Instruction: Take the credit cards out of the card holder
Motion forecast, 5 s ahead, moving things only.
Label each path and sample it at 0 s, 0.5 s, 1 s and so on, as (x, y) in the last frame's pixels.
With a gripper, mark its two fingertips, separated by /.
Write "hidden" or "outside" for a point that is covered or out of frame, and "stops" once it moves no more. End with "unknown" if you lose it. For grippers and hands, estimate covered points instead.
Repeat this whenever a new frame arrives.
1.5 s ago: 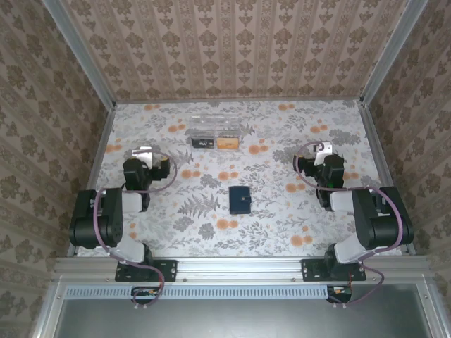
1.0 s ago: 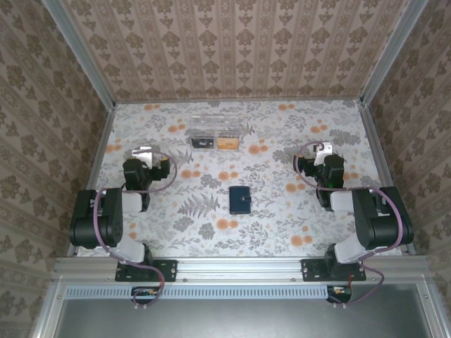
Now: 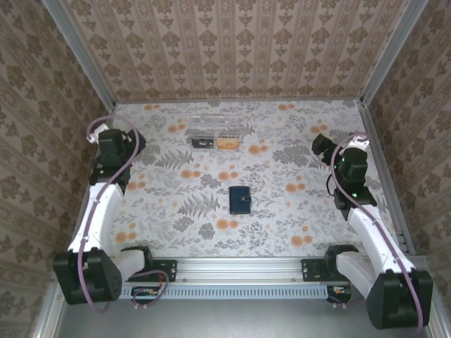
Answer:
robot's left gripper: (112, 153)/(133, 136) (171, 186)/(195, 180) (165, 205)/(189, 197) (160, 209)/(184, 200) (161, 210)/(184, 201) (161, 210)/(185, 202) (161, 210)/(185, 202) (162, 209)/(186, 201) (162, 209)/(186, 201) (162, 209)/(186, 201) (171, 208)/(195, 200)
robot's right gripper: (322, 136)/(345, 147) (291, 152)/(315, 158) (245, 187)/(265, 181) (239, 202)/(248, 197) (238, 204)/(247, 198) (238, 202)/(248, 197) (239, 199)/(249, 195) (238, 194)/(249, 190) (241, 199)/(251, 195) (246, 197)/(246, 196) (241, 191)/(251, 187)

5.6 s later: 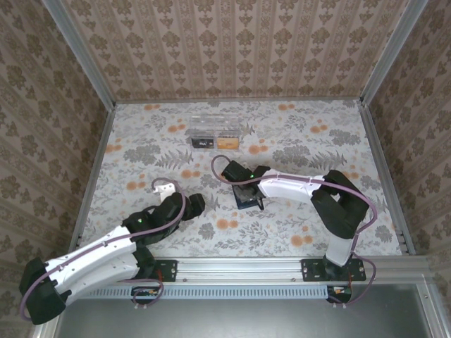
navy blue card holder: (245, 195) (246, 193) (243, 193) (232, 198) (228, 201) (228, 201) (225, 204) (225, 201) (221, 202) stops
robot's left gripper: (175, 206)/(198, 199) (175, 206)/(198, 199) (176, 205)/(199, 199) (205, 196)/(205, 196) (220, 197)/(220, 197) (223, 201)/(224, 201) (220, 206)/(220, 206) (205, 201)/(210, 198) (177, 197)/(198, 188) (177, 200)/(199, 190) (183, 200)/(204, 192)
robot's right gripper: (244, 193)/(255, 188) (245, 193)/(252, 190) (248, 191)/(249, 190) (236, 196)/(236, 196) (233, 198)/(233, 198) (232, 199)/(232, 199) (229, 200)/(230, 200) (232, 192)/(233, 192) (226, 192)/(227, 192) (223, 191)/(224, 190) (247, 196)/(248, 196)

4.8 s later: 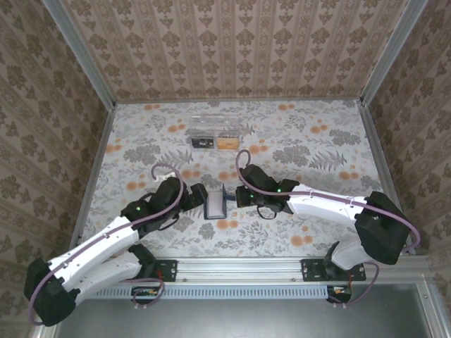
navy blue card holder: (218, 204) (223, 204) (225, 204) stops
robot's left gripper: (179, 200)/(201, 191) (196, 199)/(213, 193) (207, 202)/(224, 197) (209, 205)/(225, 200) (211, 204)/(226, 200) (215, 202)/(230, 198) (205, 198)/(222, 192) (206, 206)/(223, 201) (213, 203)/(231, 197) stops
robot's right gripper: (239, 195)/(239, 195) (249, 197)/(250, 197) (253, 200)/(254, 200) (248, 200)/(256, 199) (238, 199)/(249, 198) (242, 204)/(247, 203) (244, 204)/(247, 204) (244, 204)/(246, 204) (245, 205)/(247, 205) (248, 202)/(253, 202) (239, 204)/(251, 203)

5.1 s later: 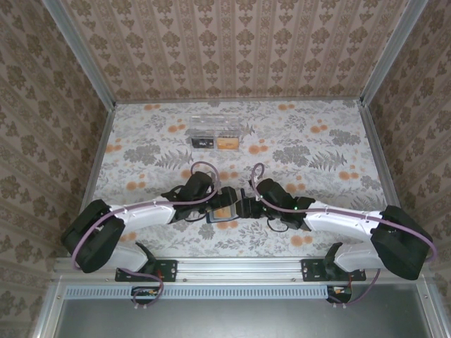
robot's left gripper: (216, 204)/(234, 198) (216, 204)/(234, 197) (215, 204)/(234, 198) (206, 195)/(222, 189) (211, 199)/(219, 196) (209, 201)/(217, 199) (211, 203)/(212, 203) (211, 208)/(211, 208) (212, 209)/(213, 209) (212, 209)/(212, 209) (209, 211)/(209, 211)
robot's right gripper: (237, 207)/(249, 205) (232, 215)/(248, 211) (236, 212)/(248, 210) (243, 212)/(251, 211) (239, 205)/(249, 203) (234, 200)/(240, 198) (228, 203)/(232, 202) (226, 203)/(231, 203) (228, 205)/(231, 205) (229, 203)/(230, 204) (236, 203)/(236, 203)

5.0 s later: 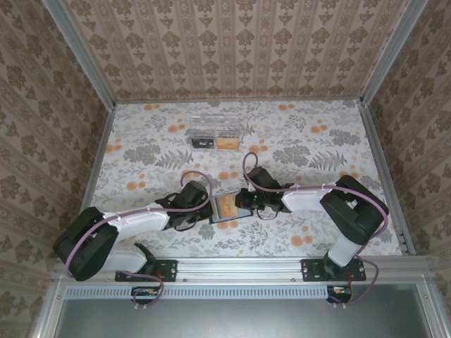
robot's left gripper: (209, 211)/(209, 211) (210, 206)/(214, 205) (214, 207)/(217, 206) (215, 201)/(218, 200) (217, 205)/(219, 205) (217, 208)/(219, 208) (218, 207)/(218, 207) (218, 207)/(218, 207) (214, 209)/(214, 209) (217, 204)/(221, 203) (221, 208)/(221, 208)

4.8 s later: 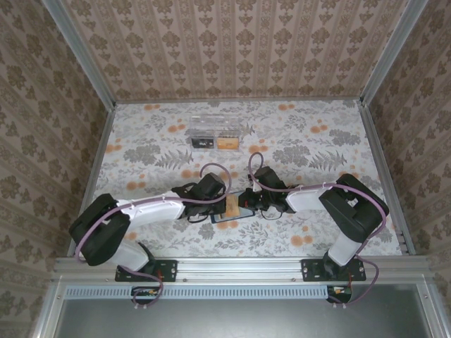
gold credit card: (230, 206) (232, 205) (234, 205) (232, 204) (241, 201) (255, 196) (241, 170) (232, 154) hidden hidden hidden
robot's left gripper: (222, 206)/(222, 206) (221, 208)/(221, 208) (221, 208)/(221, 207) (221, 207)/(221, 207) (221, 207)/(221, 207) (220, 207)/(220, 207) (190, 189)/(213, 185) (164, 195)/(187, 189) (153, 199)/(177, 193) (148, 198)/(173, 192) (147, 198)/(172, 191)
robot's right gripper: (238, 204)/(238, 204) (238, 203)/(239, 203) (240, 201)/(244, 203) (235, 202)/(239, 203) (243, 199)/(244, 199) (258, 194)/(258, 195) (253, 164)/(253, 164) (226, 145)/(226, 144) (222, 145)/(222, 144) (226, 141)/(226, 141) (228, 144)/(228, 143)

